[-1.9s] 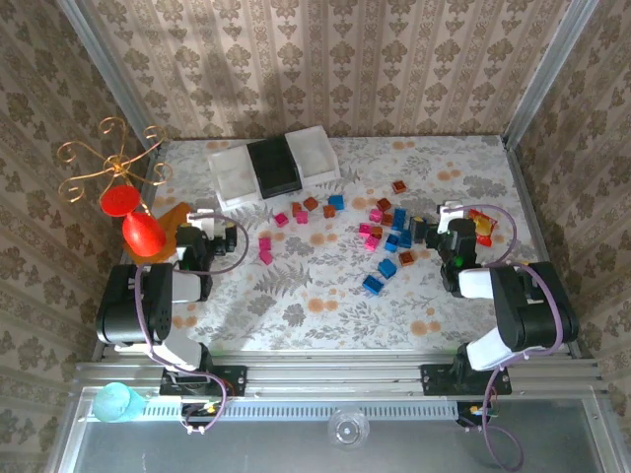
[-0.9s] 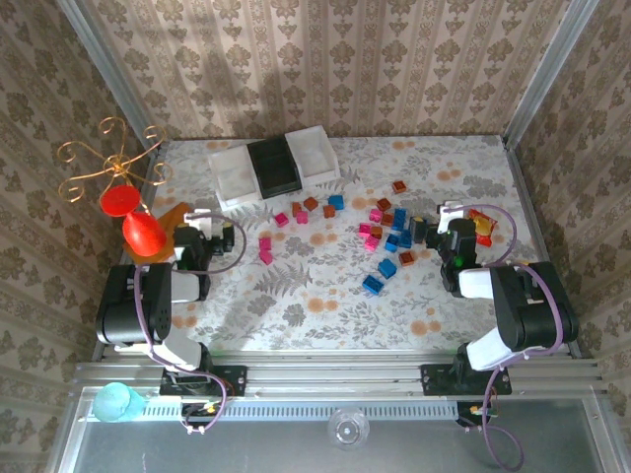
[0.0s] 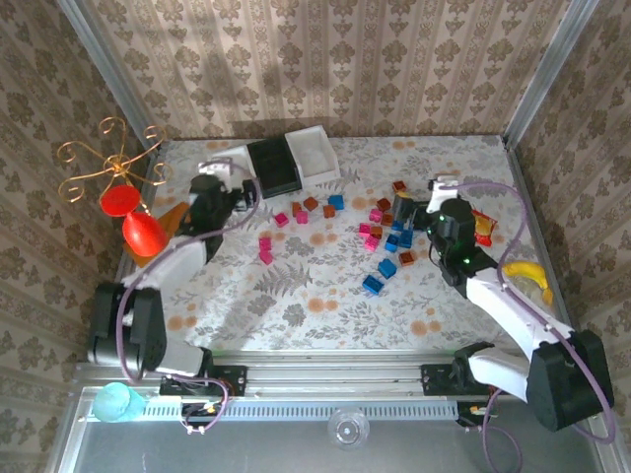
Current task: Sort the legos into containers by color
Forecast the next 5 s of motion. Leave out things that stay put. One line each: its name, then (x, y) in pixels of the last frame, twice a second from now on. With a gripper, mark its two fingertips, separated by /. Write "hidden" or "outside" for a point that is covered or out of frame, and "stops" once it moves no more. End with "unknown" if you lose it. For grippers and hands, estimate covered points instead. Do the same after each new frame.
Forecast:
white and black three-bin container: (274, 168) (274, 168) (283, 166) (309, 163) stops
robot's left gripper: (219, 180)/(249, 179) (244, 175)/(264, 174) (259, 170)/(270, 170) (284, 169)/(294, 169) (275, 170)/(296, 168) (248, 230)/(273, 230) (260, 248)/(282, 252) (271, 261)/(283, 264) (276, 238)/(285, 240) (264, 163)/(273, 163) (255, 165)/(277, 167)
robot's right gripper: (403, 193)/(437, 193) (384, 204)/(418, 201) (382, 208)/(416, 206) (378, 213)/(411, 213) (377, 213)/(410, 213) (359, 227)/(390, 223) (342, 242)/(371, 235) (342, 241)/(371, 234) (341, 238)/(370, 230) (339, 238)/(368, 230) (345, 238)/(375, 230)

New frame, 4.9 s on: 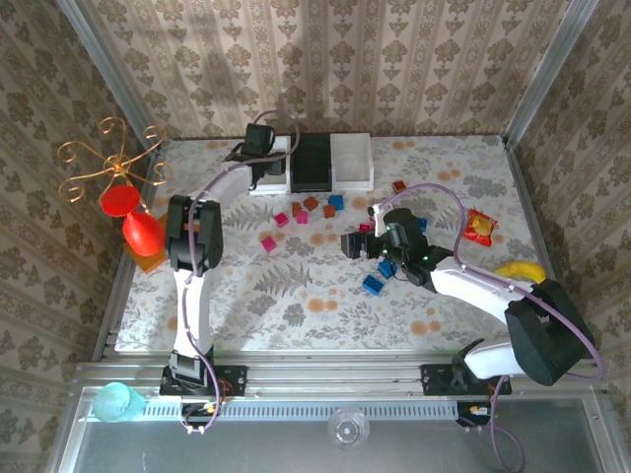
pink lego brick: (268, 243) (268, 243) hidden hidden hidden (273, 168) (273, 168) (273, 168) (273, 168) (273, 168) hidden
robot's left gripper: (259, 160)/(279, 161) (252, 227)/(277, 230) (260, 241)/(278, 243) (262, 232)/(275, 234) (254, 161)/(267, 160) (247, 162)/(269, 162) (261, 217)/(285, 223) (269, 214)/(287, 219) (273, 216)/(284, 219) (257, 178)/(267, 179) (260, 158)/(279, 158)
robot's right gripper: (345, 237)/(375, 229) (344, 247)/(372, 234) (345, 253)/(373, 240) (346, 254)/(374, 240) (345, 255)/(372, 241) (348, 252)/(377, 238) (343, 242)/(372, 230) (348, 249)/(377, 236) (348, 248)/(378, 236) (349, 249)/(378, 237) (354, 242)/(385, 233)

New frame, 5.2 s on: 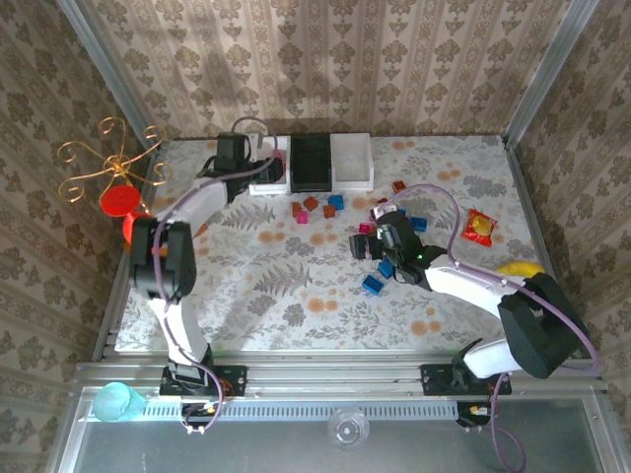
robot's left gripper: (257, 167)/(278, 166) (271, 207)/(289, 202) (278, 202)/(294, 197) (270, 204)/(290, 199) (256, 212)/(278, 209) (261, 218)/(284, 217) (263, 230)/(287, 230) (261, 230)/(286, 231) (261, 230)/(285, 232) (259, 231)/(284, 233) (254, 227)/(279, 228)
robot's right gripper: (358, 238)/(391, 231) (377, 242)/(403, 242) (381, 236)/(397, 236) (380, 228)/(390, 229) (324, 167)/(334, 167) (305, 146)/(318, 146) (329, 173)/(351, 172) (327, 200)/(352, 198) (326, 198)/(347, 197) (337, 199)/(352, 198) (336, 193)/(348, 192)

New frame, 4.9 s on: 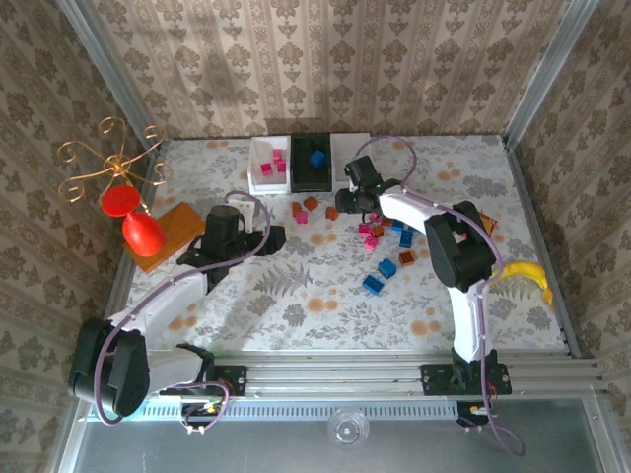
pink lego brick: (302, 217) (302, 217) (302, 217) (302, 217) hidden hidden hidden hidden hidden (265, 178) (265, 178)
robot's left gripper: (256, 229)/(281, 230) (251, 225)/(277, 227) (252, 229)/(277, 231) (269, 236)/(293, 238) (290, 228)/(310, 230) (294, 217)/(310, 220) (298, 221)/(307, 222) (266, 186)/(276, 186) (261, 166)/(274, 166) (252, 182)/(274, 181) (264, 215)/(284, 216)
robot's right gripper: (341, 203)/(354, 202) (311, 158)/(324, 157) (304, 157)/(324, 156) (347, 205)/(373, 202) (363, 233)/(395, 227) (361, 235)/(392, 229) (361, 234)/(392, 228) (358, 234)/(389, 228) (359, 234)/(389, 228) (358, 240)/(389, 236) (360, 247)/(383, 245)

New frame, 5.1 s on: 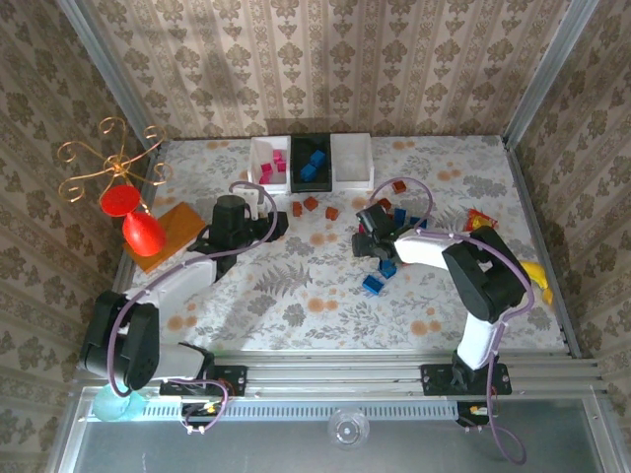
brown lego brick: (331, 213) (331, 213) (331, 213) (331, 213) (331, 213) (331, 213) hidden hidden hidden hidden (343, 156)
robot's left gripper: (263, 214)/(284, 215) (261, 215)/(282, 215) (244, 214)/(265, 211) (240, 231)/(260, 227) (237, 238)/(260, 235) (253, 224)/(277, 224) (252, 223)/(277, 223) (250, 225)/(275, 225) (258, 227)/(282, 228) (262, 228)/(287, 229) (254, 232)/(279, 230)
robot's right gripper: (360, 244)/(381, 242) (350, 241)/(362, 239) (296, 184)/(307, 183) (266, 160)/(278, 158) (272, 167)/(292, 163) (320, 203)/(345, 195) (320, 213)/(339, 203) (326, 220)/(332, 216) (345, 165)/(353, 164) (343, 150)/(360, 149) (304, 201)/(327, 195)

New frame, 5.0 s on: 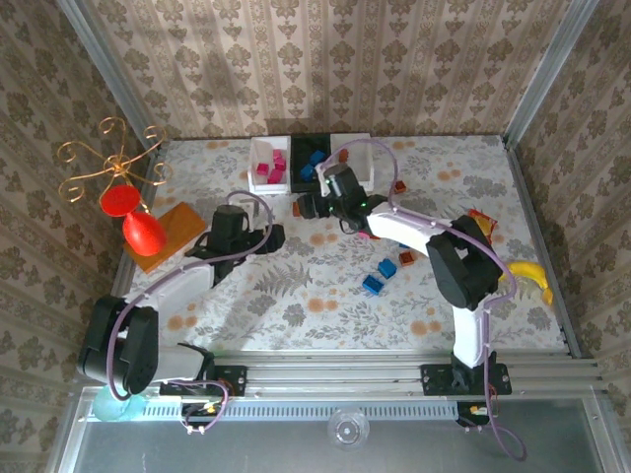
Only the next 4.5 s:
brown lego brick: (297, 209) hidden hidden hidden hidden hidden (352, 164) stops
robot's left gripper: (254, 232)/(280, 231) (238, 234)/(264, 230) (238, 235)/(263, 230) (238, 235)/(264, 231) (242, 233)/(266, 230) (270, 226)/(295, 227) (280, 226)/(307, 231) (248, 233)/(276, 231) stops
robot's right gripper: (305, 201)/(327, 194) (292, 212)/(309, 208) (289, 207)/(305, 206) (292, 208)/(300, 207) (323, 186)/(330, 186) (356, 150)/(363, 152) (346, 169)/(367, 171) (294, 208)/(316, 195) (303, 208)/(322, 196) (304, 208)/(316, 200)

